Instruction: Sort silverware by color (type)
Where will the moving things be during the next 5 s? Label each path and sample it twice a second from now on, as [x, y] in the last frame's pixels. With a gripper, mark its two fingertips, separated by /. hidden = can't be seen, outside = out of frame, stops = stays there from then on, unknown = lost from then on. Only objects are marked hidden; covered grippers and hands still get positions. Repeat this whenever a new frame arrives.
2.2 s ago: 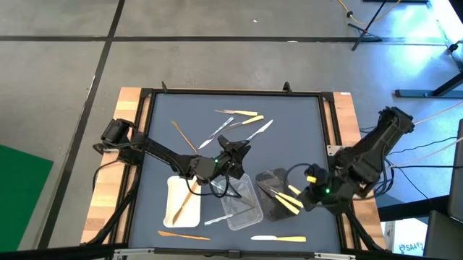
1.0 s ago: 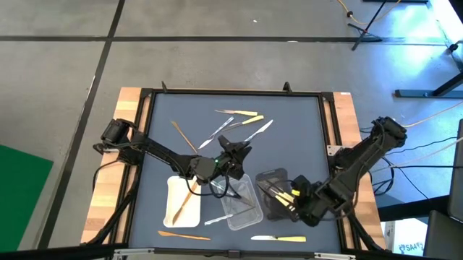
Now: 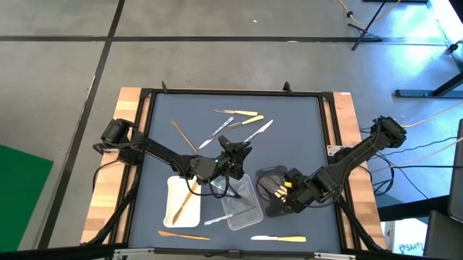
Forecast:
robot's left gripper: [250, 142]/[252, 147] [250, 142]/[252, 147] [250, 142]/[252, 147] [250, 142]/[252, 147] [249, 142]/[251, 146] [246, 132]/[249, 137] [242, 115]/[246, 120] [247, 104]/[250, 109] [235, 100]/[238, 103] [228, 105]/[231, 109] [229, 113]/[232, 117]
robot's right gripper: [289, 197]/[290, 196] [289, 197]/[290, 196] [288, 198]/[292, 195] [288, 198]/[292, 195] [289, 200]/[294, 197] [292, 185]/[296, 181] [288, 175]/[292, 171] [284, 165]/[287, 160] [281, 160]/[284, 155] stops

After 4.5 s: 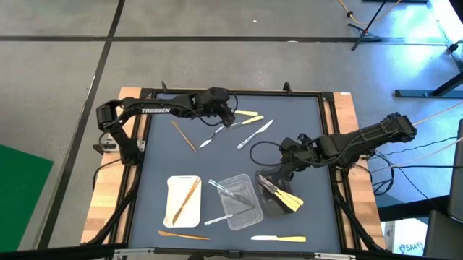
knife with blue patterned handle: [216, 133] [216, 133] [216, 133] [216, 133] [216, 133] [216, 133] [215, 133] [215, 134] [215, 134] [217, 130] [220, 118]
robot's left gripper: [228, 105]/[231, 109] [229, 113]/[232, 117] [229, 118]/[232, 122] [230, 120]/[232, 123] [230, 120]/[233, 124] [231, 121]/[234, 124] [230, 122]/[232, 125] [231, 123]/[231, 123] [232, 122]/[232, 123] [233, 121]/[233, 121] [236, 106]/[236, 106]

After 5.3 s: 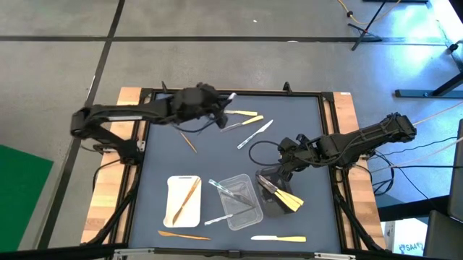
knife with blue patterned handle: [219, 109] [216, 126] [214, 143] [215, 159] [225, 172] [229, 178] [230, 178] [232, 179] [233, 182] [239, 187] [241, 190]
robot's left gripper: [230, 99]/[231, 99] [220, 113]/[221, 114] [220, 135]/[221, 136] [216, 148]/[215, 149] [229, 166]/[229, 167] [230, 168]/[230, 169] [230, 167]/[230, 168] [233, 168]/[233, 169] [236, 166]/[236, 173] [236, 162]/[236, 171] [237, 155]/[238, 163]
robot's right gripper: [279, 160]/[282, 155] [277, 160]/[280, 155] [255, 162]/[256, 156] [242, 159]/[242, 152] [239, 170]/[239, 163] [232, 179]/[231, 171] [226, 177]/[225, 170] [226, 174]/[226, 173] [229, 181]/[229, 181] [238, 189]/[238, 189] [239, 191]/[239, 191]

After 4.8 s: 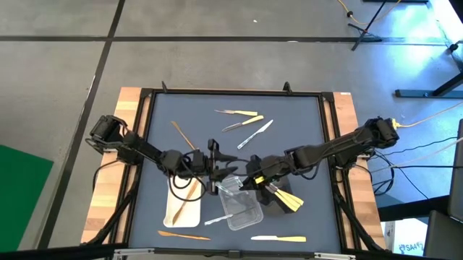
robot's left gripper: [237, 159]/[237, 167] [237, 144]/[239, 152] [236, 130]/[239, 137] [237, 131]/[239, 138] [238, 133]/[241, 140] [239, 135]/[242, 142] [233, 124]/[235, 131] [210, 114]/[212, 120] [196, 127]/[196, 133] [191, 134]/[190, 140] [188, 139]/[187, 144]
robot's right gripper: [240, 188]/[240, 188] [238, 189]/[238, 189] [237, 189]/[237, 189] [237, 188]/[237, 185] [236, 187]/[237, 183] [236, 187]/[237, 183] [245, 183]/[245, 179] [246, 178]/[246, 173] stops

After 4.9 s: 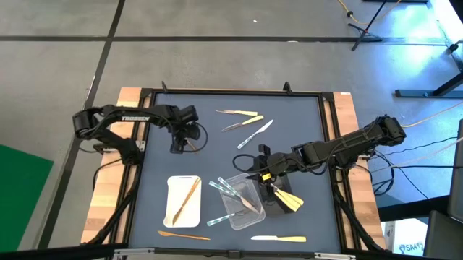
wooden knife: [184, 136] [184, 137] [183, 138] [179, 139] [181, 140] [192, 139] [198, 136] [199, 142] [194, 162] [190, 178] [189, 186]
robot's left gripper: [189, 138]/[188, 144] [188, 138]/[186, 144] [187, 140]/[187, 143] [187, 141]/[187, 141] [189, 140]/[189, 141] [200, 139]/[200, 140] [209, 132]/[209, 133] [202, 141]/[203, 141] [196, 162]/[196, 162] [192, 176]/[192, 177] [192, 185]/[192, 186]
robot's right gripper: [246, 177]/[246, 173] [246, 177]/[246, 173] [246, 177]/[246, 173] [246, 177]/[246, 173] [246, 177]/[246, 173] [247, 177]/[247, 173] [252, 176]/[252, 171] [256, 168]/[256, 163] stops

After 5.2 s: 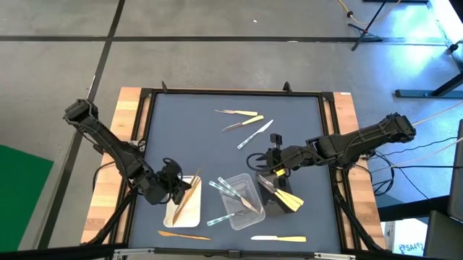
wooden knife: [189, 188] [186, 193] [183, 198] stops
robot's left gripper: [191, 187]/[191, 187] [191, 191]/[191, 192] [190, 193]/[190, 193] [189, 192]/[191, 195] [189, 192]/[191, 195] [191, 195]/[193, 199] [194, 198]/[196, 202] [197, 193]/[199, 197] [202, 188]/[203, 193] stops
robot's right gripper: [257, 166]/[257, 161] [257, 166]/[257, 161] [257, 166]/[257, 161] [257, 166]/[257, 161] [257, 166]/[257, 161] [257, 163]/[257, 158] [256, 162]/[257, 153] [254, 150]/[254, 139] [253, 139]/[252, 129] [251, 140]/[251, 131] [250, 145]/[249, 137]

